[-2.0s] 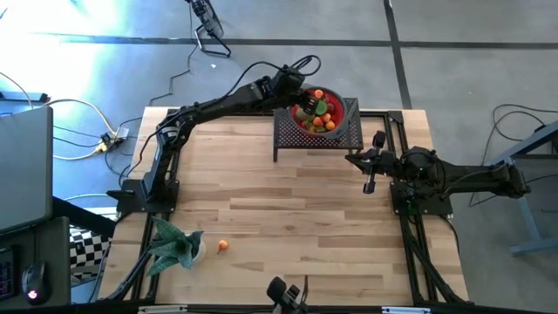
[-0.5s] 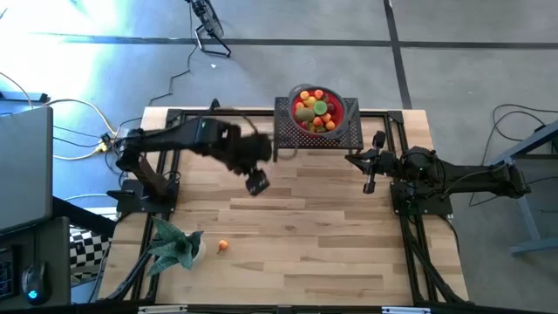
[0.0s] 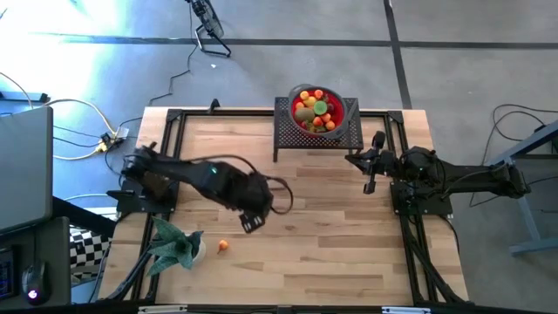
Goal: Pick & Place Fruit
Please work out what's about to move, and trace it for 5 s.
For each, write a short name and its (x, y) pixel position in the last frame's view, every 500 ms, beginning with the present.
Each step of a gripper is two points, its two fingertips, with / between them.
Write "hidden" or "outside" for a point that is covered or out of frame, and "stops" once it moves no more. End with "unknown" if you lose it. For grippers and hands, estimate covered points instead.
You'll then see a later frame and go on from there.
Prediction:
robot's left gripper: (245, 194)/(254, 209) (243, 221)/(249, 237) (220, 228)/(226, 243) (219, 240)/(225, 254) (219, 240)/(224, 254) (219, 240)/(225, 254) (220, 242)/(224, 252) (220, 244)/(223, 251) (224, 244)/(227, 252) (255, 218)/(258, 225) (290, 167)/(292, 174)
robot's right gripper: (345, 157)/(345, 156) (343, 158)/(343, 158) (338, 161)/(338, 161) (335, 162)/(335, 161) (335, 161)/(335, 161) (335, 161)/(335, 161) (335, 161)/(335, 161) (335, 161)/(335, 161) (335, 162)/(335, 161) (334, 166)/(334, 166) (335, 173)/(335, 173)

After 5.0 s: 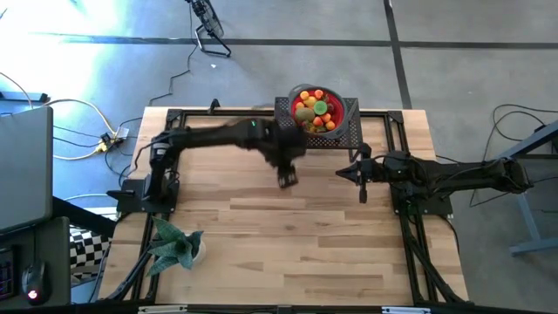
robot's left gripper: (290, 167)/(292, 174) (301, 97)/(306, 104) (299, 92)/(304, 97) (299, 93)/(305, 98) (298, 90)/(307, 99) (302, 100)/(310, 111) (307, 105)/(314, 113) (310, 109)/(310, 109) (310, 109)/(311, 110) (325, 134)/(326, 135) (331, 168)/(331, 170)

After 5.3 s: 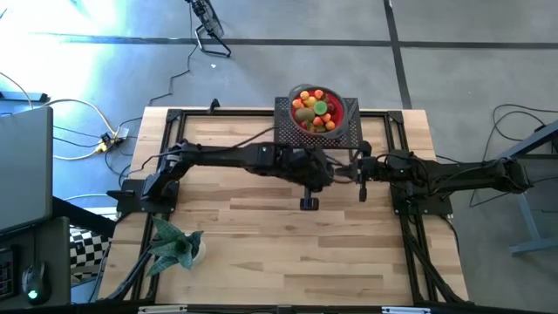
robot's left gripper: (330, 182)/(330, 183) (320, 205)/(320, 207) (295, 199)/(295, 201) (256, 188)/(256, 190) (229, 184)/(229, 185) (214, 190)/(213, 192) (206, 187)/(205, 188) (217, 186)/(217, 188) (220, 195)/(220, 197) stops
robot's right gripper: (334, 170)/(334, 170) (335, 172)/(335, 172) (335, 172)/(335, 172) (335, 172)/(335, 172) (335, 172)/(335, 172) (336, 172)/(336, 172) (342, 171)/(342, 171) (351, 170)/(351, 170) (359, 164)/(359, 164) (364, 166)/(364, 166) (352, 173)/(352, 173)

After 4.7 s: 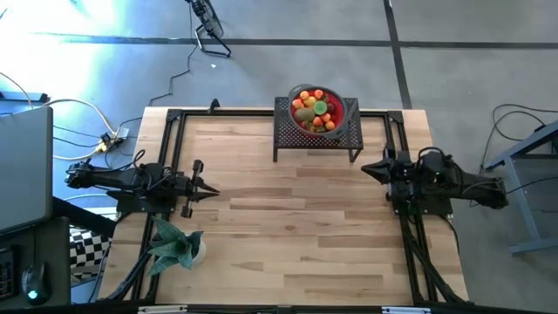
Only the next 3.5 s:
robot's right gripper: (362, 168)/(362, 168) (350, 174)/(350, 174) stops

